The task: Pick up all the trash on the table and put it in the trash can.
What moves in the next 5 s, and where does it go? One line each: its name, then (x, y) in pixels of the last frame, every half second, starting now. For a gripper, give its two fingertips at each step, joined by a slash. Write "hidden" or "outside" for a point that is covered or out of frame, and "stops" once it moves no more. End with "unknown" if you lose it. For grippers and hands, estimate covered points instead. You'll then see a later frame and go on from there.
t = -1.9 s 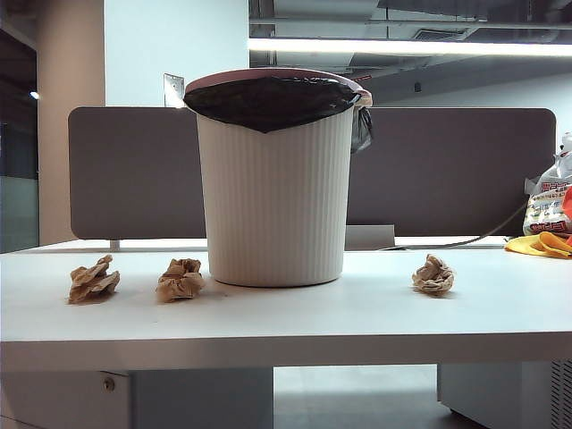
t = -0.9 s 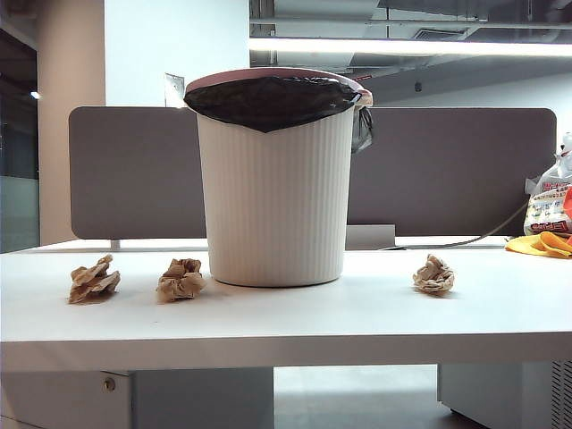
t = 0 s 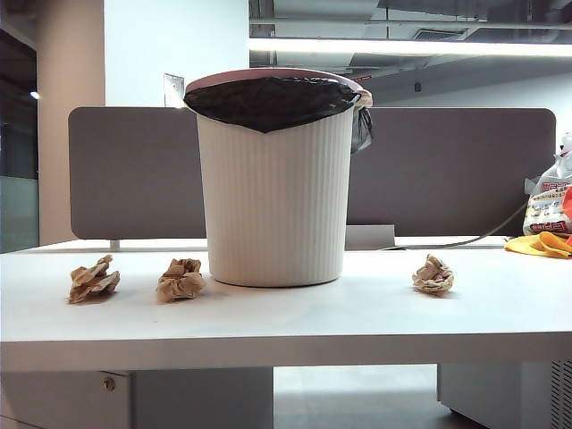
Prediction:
robot's left gripper: outside (49, 150)/(101, 149) (48, 247)/(117, 257) (82, 271)/(87, 272) (105, 66)/(110, 65) outside (227, 37)/(272, 14) outside (105, 25)/outside (105, 212)/(176, 204) (139, 289)/(205, 281)

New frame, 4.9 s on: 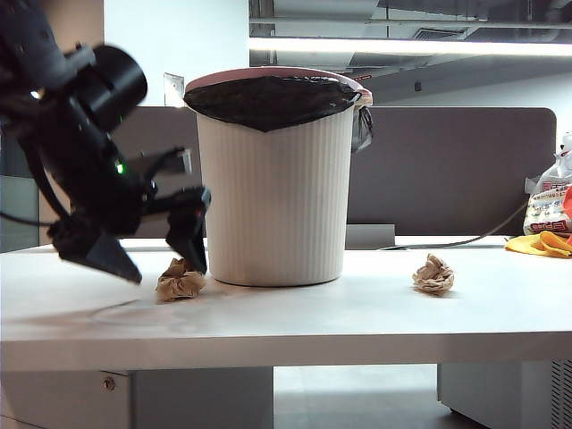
crumpled brown paper ball: (181, 280) (188, 280) (195, 226) (199, 157) hidden (240, 20) hidden hidden hidden hidden hidden
robot's left gripper: (138, 279)/(205, 271) (161, 277)/(215, 270) (190, 266)/(194, 265) (166, 20)/(170, 17) outside (228, 73)/(240, 70) (208, 9)/outside outside (400, 147)/(481, 114) (420, 226)/(498, 208) (408, 256)/(481, 245)

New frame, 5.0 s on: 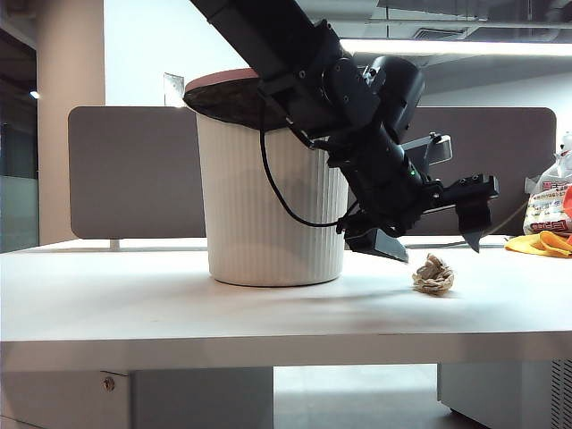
crumpled brown paper ball: (433, 275) (439, 277) (452, 268) (461, 51) hidden (290, 14) hidden hidden hidden hidden hidden
robot's left gripper: (408, 256)/(481, 245) (409, 278)/(481, 262) (448, 264)/(453, 263) (460, 20)/(464, 16) outside (239, 13)/outside (208, 8)/(264, 1) outside outside outside (6, 182)/(10, 179)
robot's right gripper: outside outside outside outside outside outside outside outside outside (485, 115)/(485, 115) (501, 228)/(501, 228)

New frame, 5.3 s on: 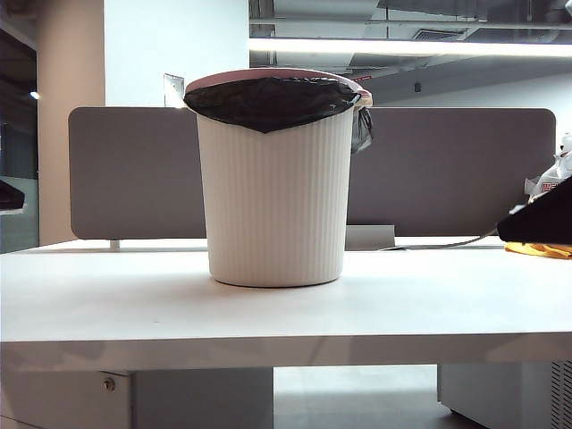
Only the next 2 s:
robot's left gripper: (3, 189)/(7, 187) outside/(3, 207) outside outside outside
robot's right gripper: (504, 233)/(506, 233) (510, 211)/(512, 211) outside outside outside

